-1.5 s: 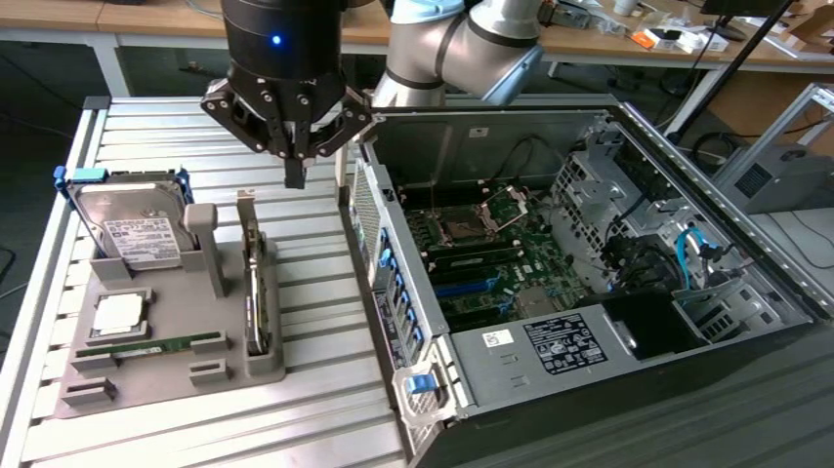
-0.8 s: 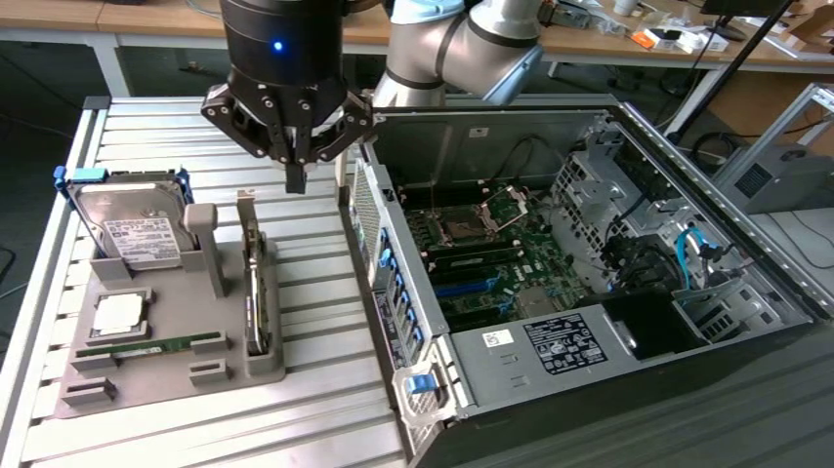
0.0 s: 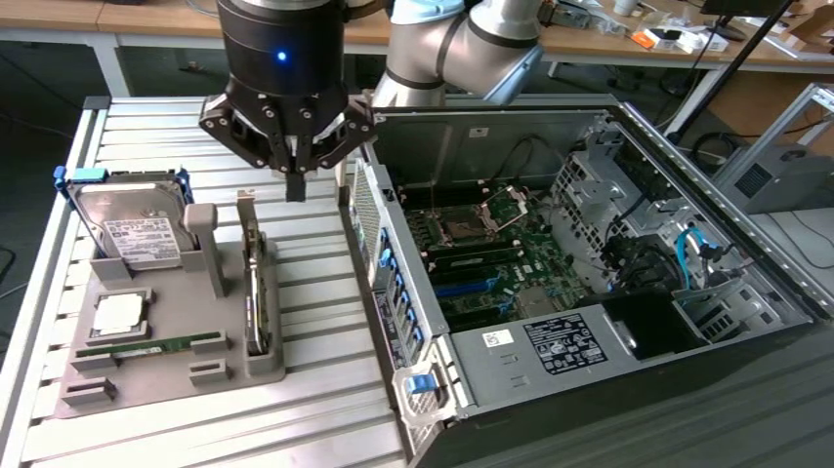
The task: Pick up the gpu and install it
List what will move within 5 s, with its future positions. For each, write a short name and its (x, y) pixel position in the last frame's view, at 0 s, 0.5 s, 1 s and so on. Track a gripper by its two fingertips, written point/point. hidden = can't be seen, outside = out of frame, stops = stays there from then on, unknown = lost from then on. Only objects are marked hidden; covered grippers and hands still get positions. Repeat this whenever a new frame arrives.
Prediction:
gripper: (295, 193)/(294, 193) (295, 198)/(294, 198) (295, 202)/(294, 202) (295, 204)/(294, 204) (295, 204)/(294, 204) (295, 204)/(294, 204) (306, 204)/(283, 204) stops

